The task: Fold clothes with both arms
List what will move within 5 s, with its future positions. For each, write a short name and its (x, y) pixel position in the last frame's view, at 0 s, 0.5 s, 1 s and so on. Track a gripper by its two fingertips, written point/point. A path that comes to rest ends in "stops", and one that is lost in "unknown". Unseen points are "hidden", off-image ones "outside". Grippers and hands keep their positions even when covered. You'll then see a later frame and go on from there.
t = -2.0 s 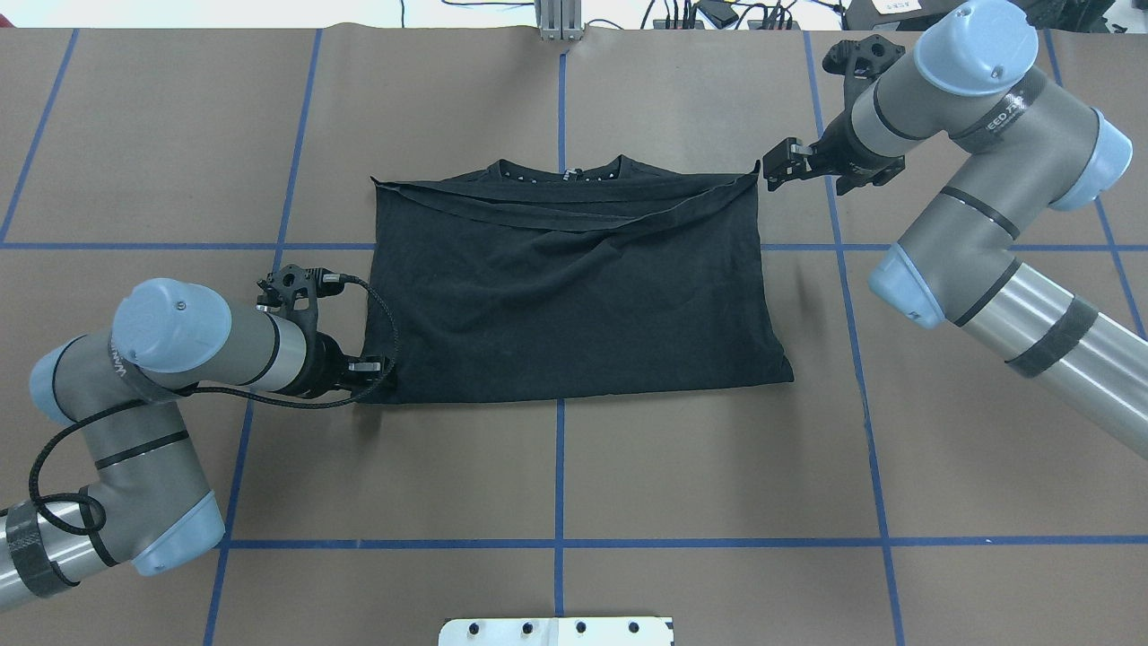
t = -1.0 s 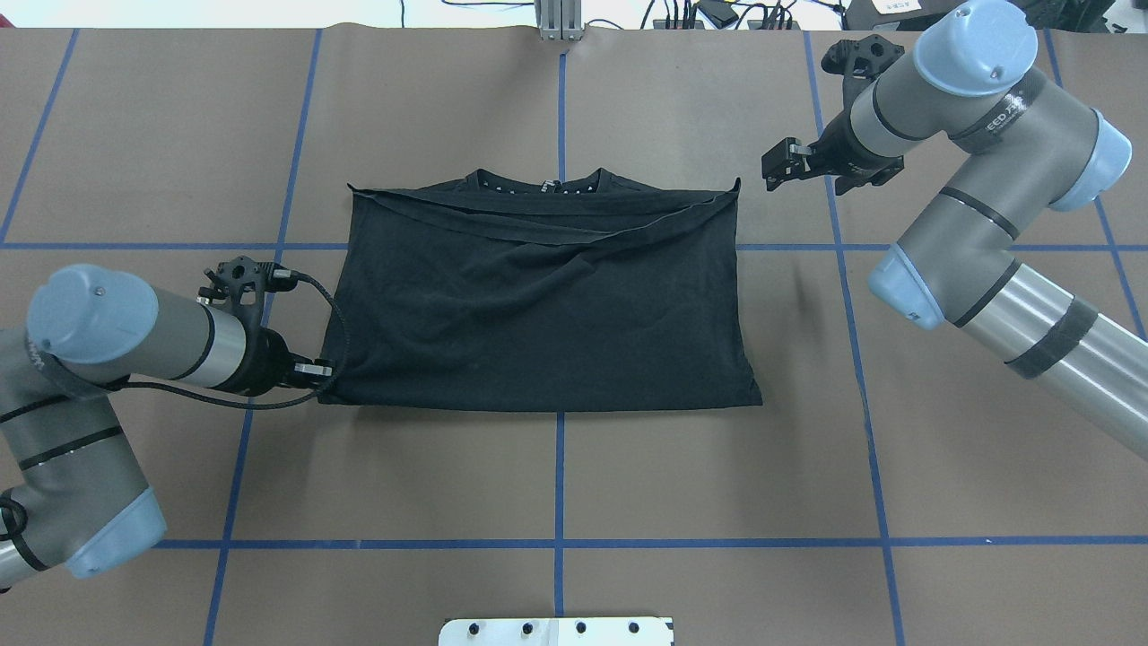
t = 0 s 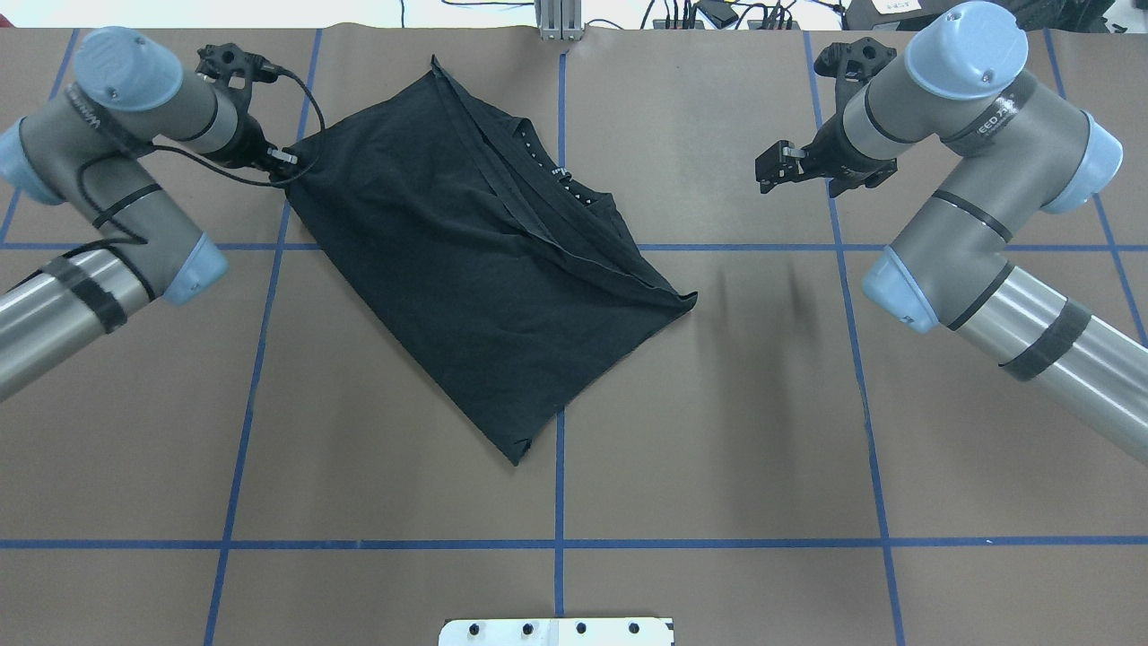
black T-shirt: (479, 253) (450, 232) (445, 230) (445, 230) (445, 230) (445, 230) (445, 230) (445, 230) (445, 230) (445, 232) (448, 240)
robot's left gripper: (287, 173)/(290, 174) (281, 126)/(284, 127) (242, 87)/(284, 105) (197, 101)/(248, 125) (192, 109)/(243, 133) stops
robot's right gripper: (765, 189)/(828, 192) (759, 191)/(822, 193) (746, 196)/(808, 197) (658, 188)/(720, 189) (587, 198)/(648, 200) (566, 223)/(622, 226) (564, 240)/(606, 242) (565, 246)/(603, 248) (566, 248)/(600, 248) (577, 244)/(579, 244) (576, 255)/(578, 255)

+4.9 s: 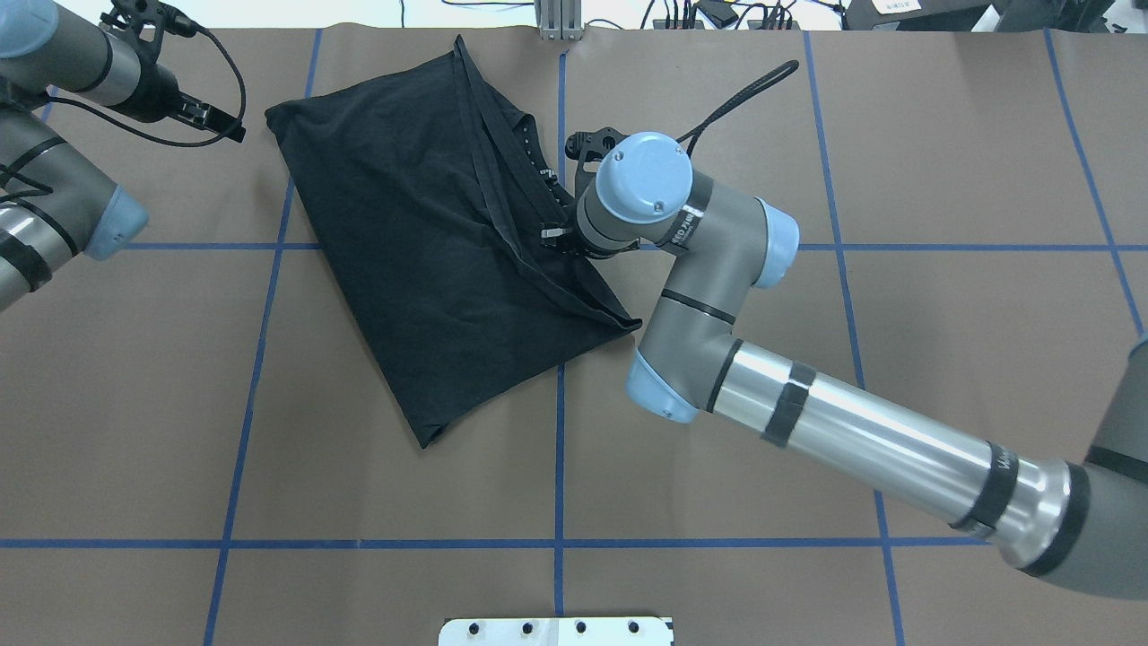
black T-shirt: (445, 237) (496, 289) (522, 324) (528, 341) (529, 346) (529, 346) (529, 346) (529, 346) (530, 347) (535, 352) (542, 362)
robot's left gripper: (192, 116)/(244, 137) (193, 115)/(245, 136) (193, 115)/(246, 136) (195, 114)/(247, 135) (196, 113)/(248, 134) (196, 113)/(248, 134) (196, 113)/(248, 135) (196, 113)/(248, 135) (209, 115)/(263, 133) (233, 129)/(286, 145) (242, 129)/(295, 143)
robot's right gripper: (573, 250)/(576, 250) (614, 315)/(616, 315) (621, 411)/(623, 411) (630, 433)/(643, 432) (599, 414)/(659, 412) (548, 418)/(603, 415) (555, 428)/(590, 425) (574, 420)/(574, 420) (615, 419)/(615, 419) (676, 450)/(676, 450) (665, 459)/(694, 457)

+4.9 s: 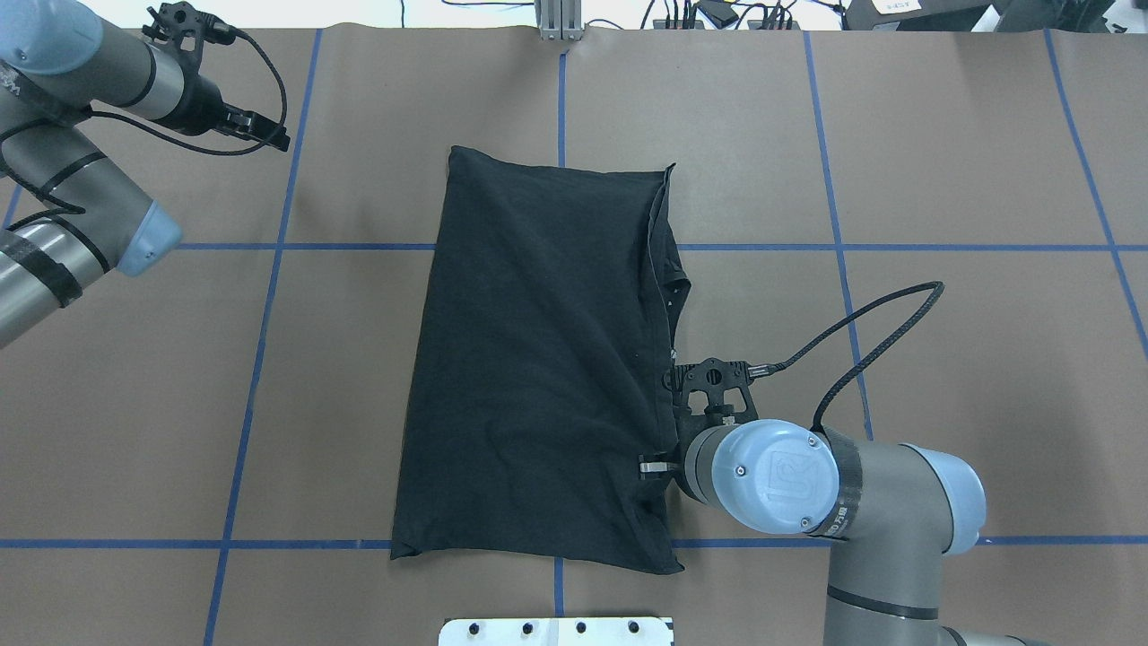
robot's left gripper: (240, 129)/(292, 144) (266, 180)/(319, 186) (310, 318)/(364, 314) (354, 450)/(411, 438) (369, 513)/(427, 498) (379, 527)/(431, 513) (391, 529)/(436, 517) (399, 531)/(439, 521) (405, 533)/(433, 526) (399, 535)/(430, 529) (394, 538)/(425, 531)
robot's right gripper: (673, 461)/(689, 460) (642, 426)/(709, 424) (648, 417)/(722, 420) (651, 427)/(725, 436) (648, 433)/(723, 443) (647, 436)/(722, 445) stops

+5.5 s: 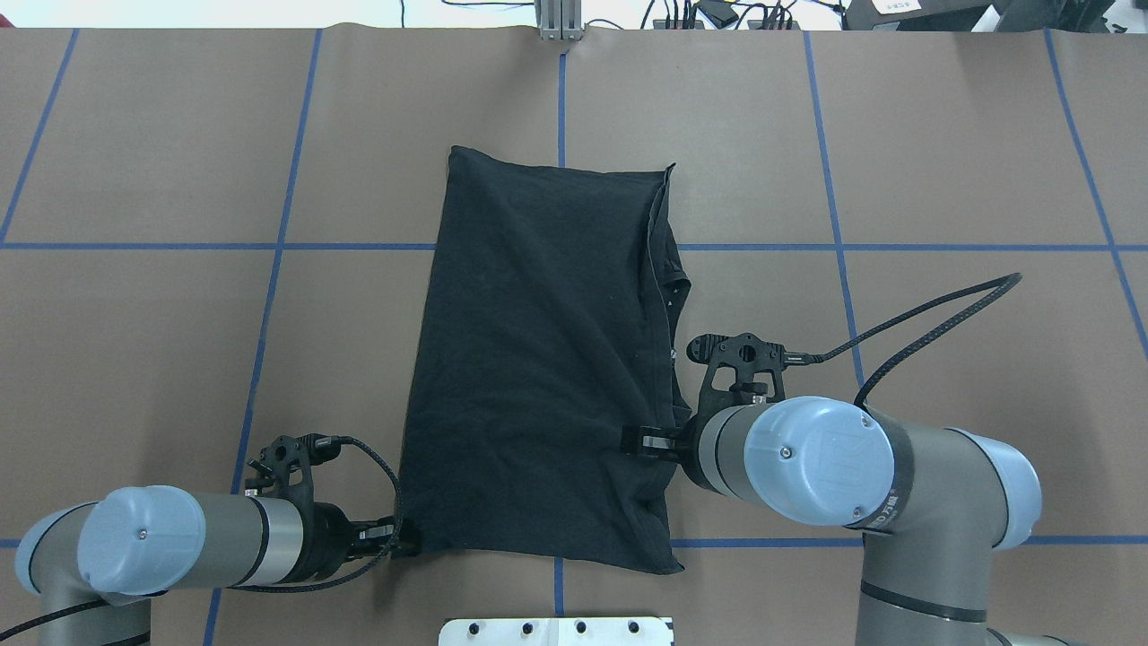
black T-shirt: (542, 362) (542, 362) (542, 362) (542, 362) (542, 362) (542, 362) (542, 362) (542, 362) (542, 362) (543, 362) (559, 388)
robot's left gripper: (389, 544)/(420, 538) (392, 552)/(419, 547) (406, 550)/(408, 550) stops
robot's right gripper: (643, 443)/(718, 452) (643, 444)/(718, 452) (642, 447)/(717, 456) (628, 468)/(701, 477) (602, 467)/(672, 479) (607, 469)/(676, 481) (618, 467)/(676, 476) (623, 465)/(677, 474) (639, 467)/(661, 470) (646, 465)/(650, 465) (654, 467)/(658, 467)

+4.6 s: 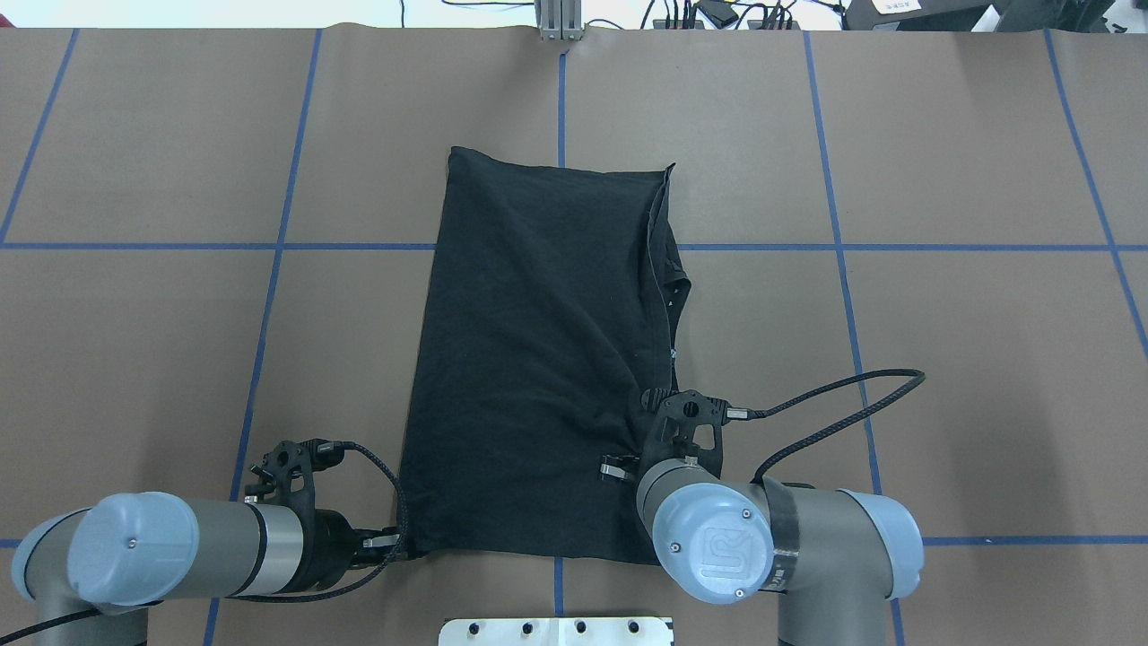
black T-shirt: (543, 362) (565, 397) (576, 423) (586, 449) (589, 393) (593, 376) (599, 358) (602, 341) (604, 321) (608, 310) (610, 306)
robot's left gripper: (411, 549)/(413, 549) (403, 569)/(405, 569) (390, 634)/(392, 633) (415, 563)/(416, 563) (471, 422)/(473, 421) (486, 300)/(488, 299) (495, 252)/(497, 251) (495, 231)/(497, 231) (497, 219)/(499, 218) (486, 218)/(489, 217) (470, 204)/(509, 191)
robot's right gripper: (645, 464)/(648, 464) (664, 477)/(668, 477) (690, 553)/(695, 554) (688, 511)/(692, 511) (660, 421)/(664, 422) (672, 385)/(675, 385) (681, 369)/(685, 369) (686, 331)/(689, 331) (685, 295)/(689, 296) (689, 279)/(692, 280) (682, 259)/(706, 264)

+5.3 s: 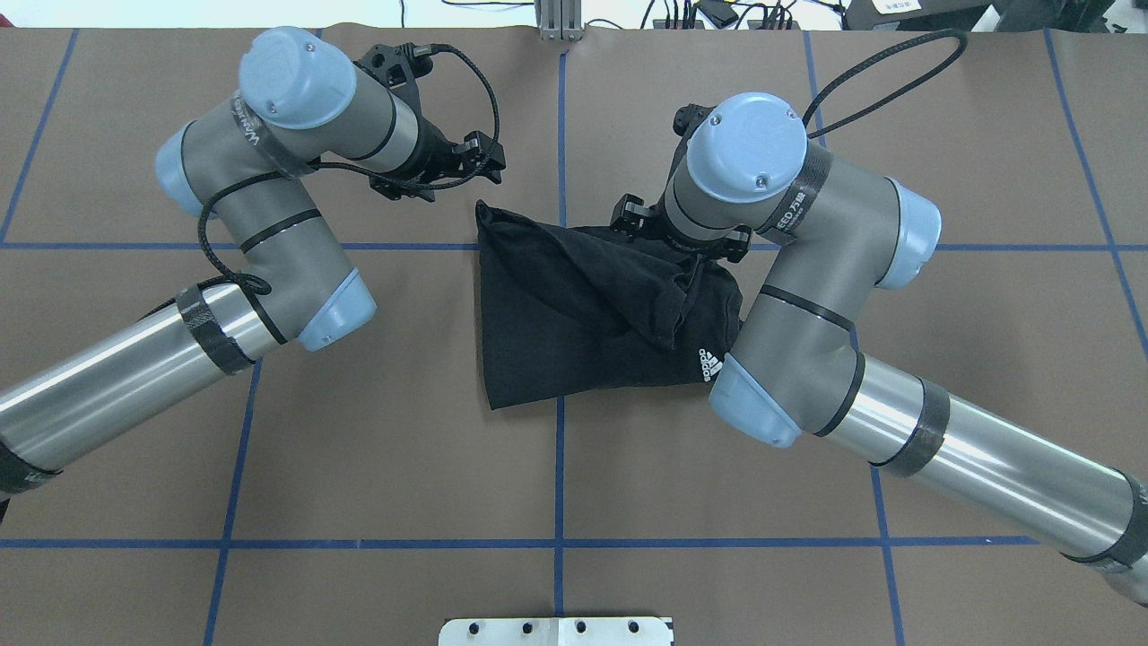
black T-shirt: (610, 305) (610, 305) (610, 305) (610, 304) (612, 298) (617, 290) (621, 281) stops
robot's left gripper: (435, 194)/(495, 179) (380, 191)/(440, 185) (376, 191)/(436, 185) (376, 191)/(436, 185) (377, 193)/(436, 187) (377, 193)/(436, 187) (376, 192)/(435, 186) (328, 188)/(392, 187) (171, 174)/(242, 192) outside/(7, 197) outside
robot's right gripper: (648, 239)/(704, 253) (581, 312)/(647, 322) (596, 353)/(612, 354) (602, 308)/(602, 308) (624, 245)/(624, 245) (669, 186)/(669, 186) (682, 143)/(682, 143) (680, 155)/(695, 155) (767, 166)/(837, 155) (938, 164)/(1015, 144) (1111, 190)/outside

